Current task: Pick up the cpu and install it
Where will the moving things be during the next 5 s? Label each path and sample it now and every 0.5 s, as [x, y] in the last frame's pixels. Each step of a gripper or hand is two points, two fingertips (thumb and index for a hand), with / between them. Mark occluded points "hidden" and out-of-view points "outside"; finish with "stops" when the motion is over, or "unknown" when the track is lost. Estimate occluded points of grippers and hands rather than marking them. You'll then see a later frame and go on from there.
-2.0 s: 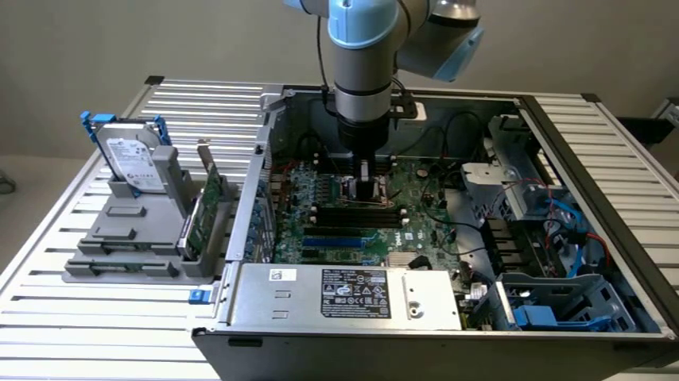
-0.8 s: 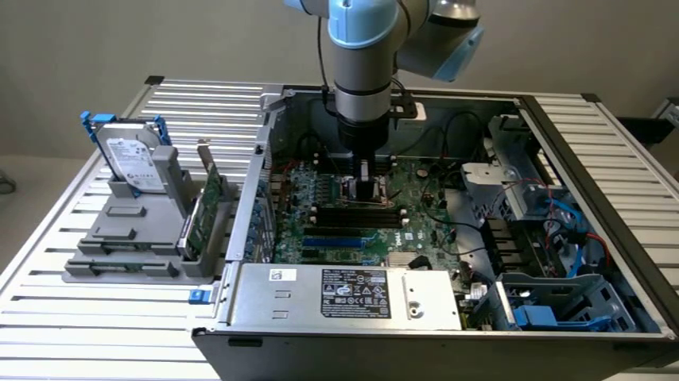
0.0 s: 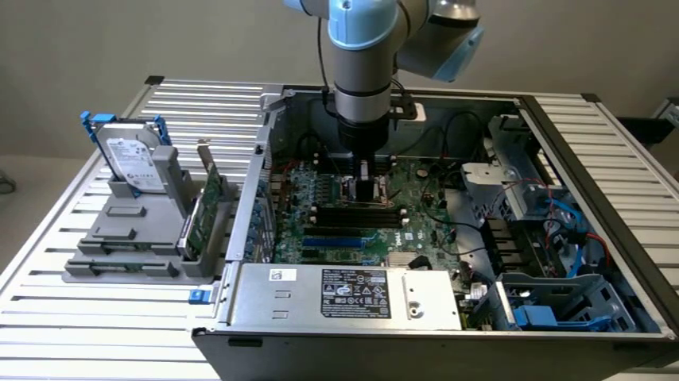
gripper: [364, 202]/[363, 179] [364, 202]/[363, 177] [365, 198]/[363, 173] [365, 193]/[364, 168] [367, 189]/[366, 165] [369, 181]/[368, 166] [371, 171]/[371, 165] [375, 165]/[375, 164] [378, 160]/[378, 160] [384, 156]/[384, 156] [396, 155]/[396, 155]

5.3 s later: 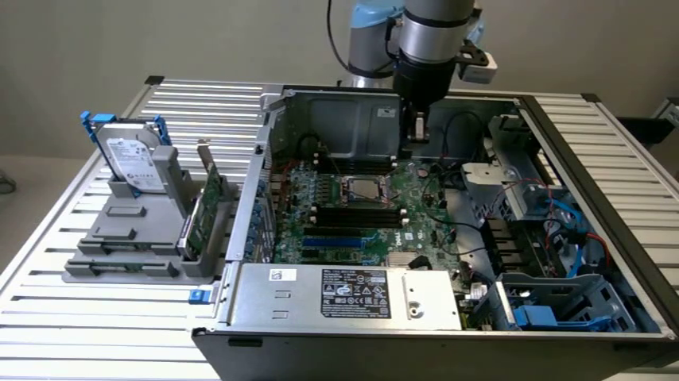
gripper: [404, 156]/[404, 155] [417, 156]/[417, 156] [428, 157]/[428, 156] [428, 160]/[428, 160] [432, 165]/[432, 164] [433, 169]/[433, 168] [432, 173]/[432, 172] [431, 176]/[430, 176] [430, 177]/[430, 176] [430, 177]/[430, 177] [423, 177]/[423, 176]

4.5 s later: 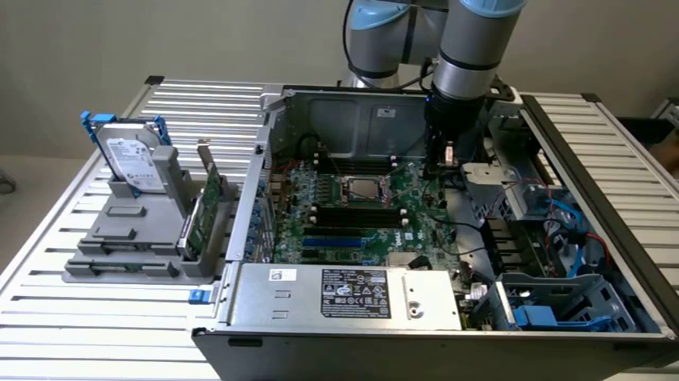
metal CPU socket load plate: [397, 182] [395, 181] [391, 179] [387, 178] [383, 178] [369, 184] [365, 188] stops
human hand: outside outside [606, 94]/[613, 98] outside outside [328, 67]/[321, 78] [251, 55]/[245, 67] [159, 64]/[151, 75] [74, 110]/[61, 117] [41, 117]/[27, 124] outside
gripper: [430, 177]/[430, 177] [423, 177]/[423, 176] [414, 176]/[414, 176] [406, 174]/[405, 174] [397, 172]/[397, 172] [389, 169]/[389, 169] [381, 166]/[381, 166] [375, 164]/[375, 164] [365, 164]/[365, 164] [351, 164]/[351, 164] [338, 164]/[338, 164]

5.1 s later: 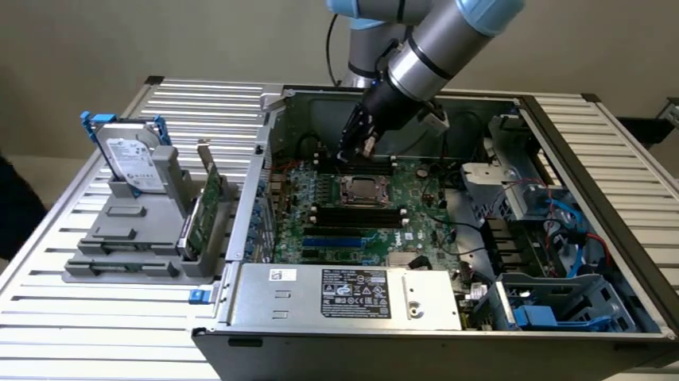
gripper: [335, 164]/[335, 164] [324, 164]/[324, 164] [320, 164]/[320, 164] [320, 164]/[320, 164] [320, 164]/[320, 164] [319, 164]/[319, 164] [315, 167]/[315, 167] [315, 165]/[316, 164] [317, 164]/[317, 164] [319, 168]/[319, 168] [323, 172]/[323, 171]

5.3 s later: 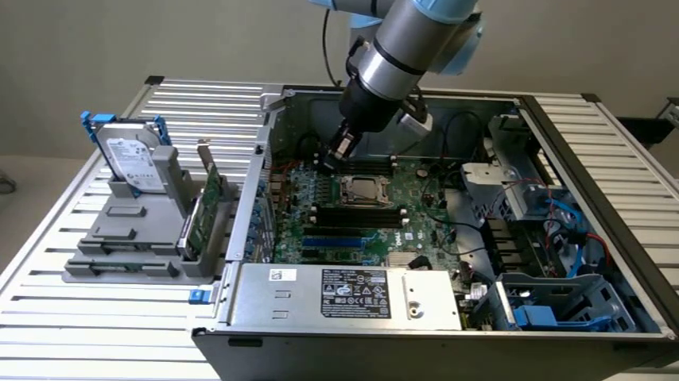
gripper: [325, 172]/[326, 172] [327, 171]/[327, 170] [327, 169]/[327, 168] [326, 167]/[326, 167] [325, 166]/[325, 166] [322, 166]/[322, 166] [323, 165]/[323, 165] [322, 165]/[323, 165] [318, 164]/[318, 164] stops

